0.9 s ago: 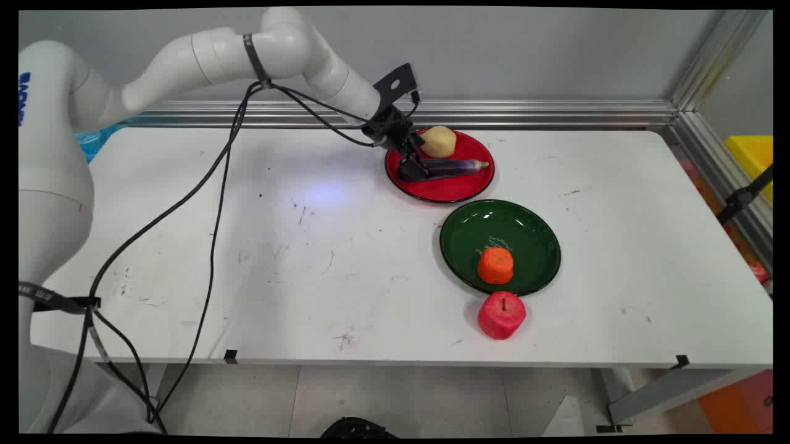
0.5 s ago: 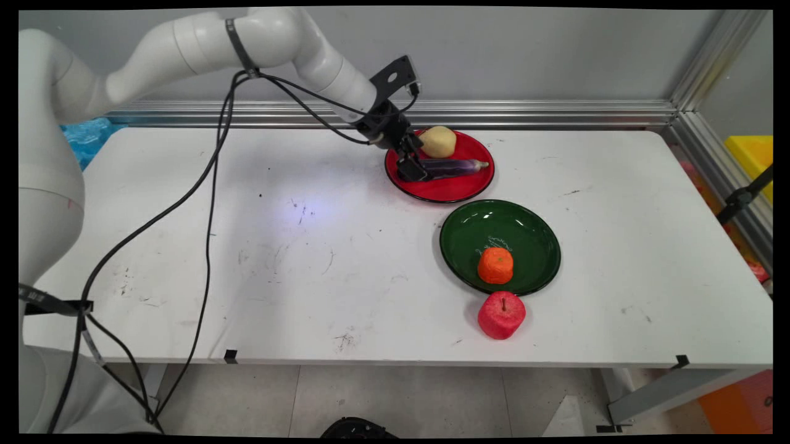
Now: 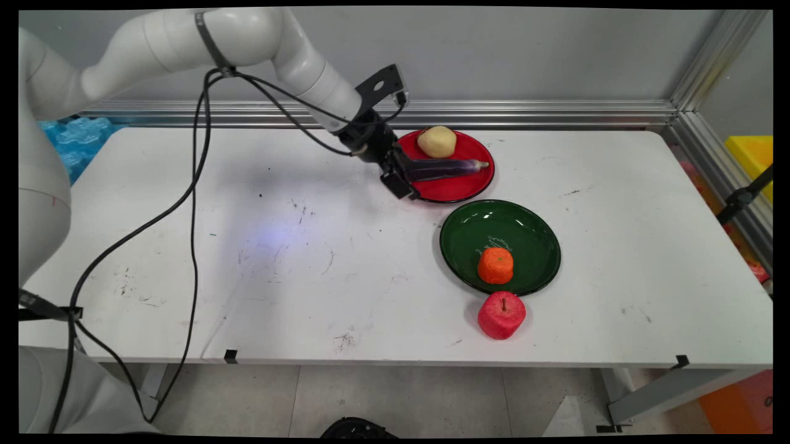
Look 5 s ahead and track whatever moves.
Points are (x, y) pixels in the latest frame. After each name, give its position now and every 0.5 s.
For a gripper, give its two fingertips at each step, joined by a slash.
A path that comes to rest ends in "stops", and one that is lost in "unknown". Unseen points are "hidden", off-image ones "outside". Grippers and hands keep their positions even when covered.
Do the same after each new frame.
black gripper: (416, 196)/(409, 163) (400, 219)/(392, 182) (395, 238)/(391, 198) (413, 241)/(409, 201) (445, 237)/(441, 197) (476, 241)/(469, 203) (490, 254)/(481, 215) (499, 266)/(490, 229) (502, 273)/(496, 244) (503, 273)/(498, 252) (499, 260)/(494, 239)

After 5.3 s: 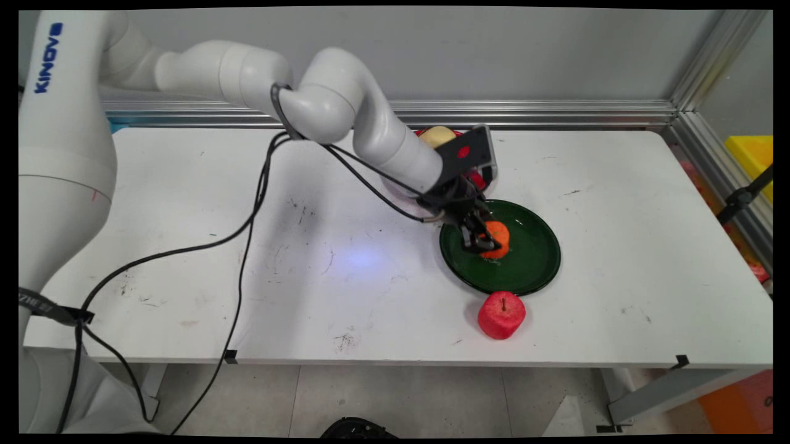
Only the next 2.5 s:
orange fruit: (492, 241) (471, 212) (452, 186) (443, 177) (442, 179) (441, 183)
black gripper: (496, 247)/(491, 226) (476, 218)/(471, 198) (457, 192)/(452, 173) (448, 181)/(444, 163) (447, 184)/(443, 165) (449, 191)/(444, 169)

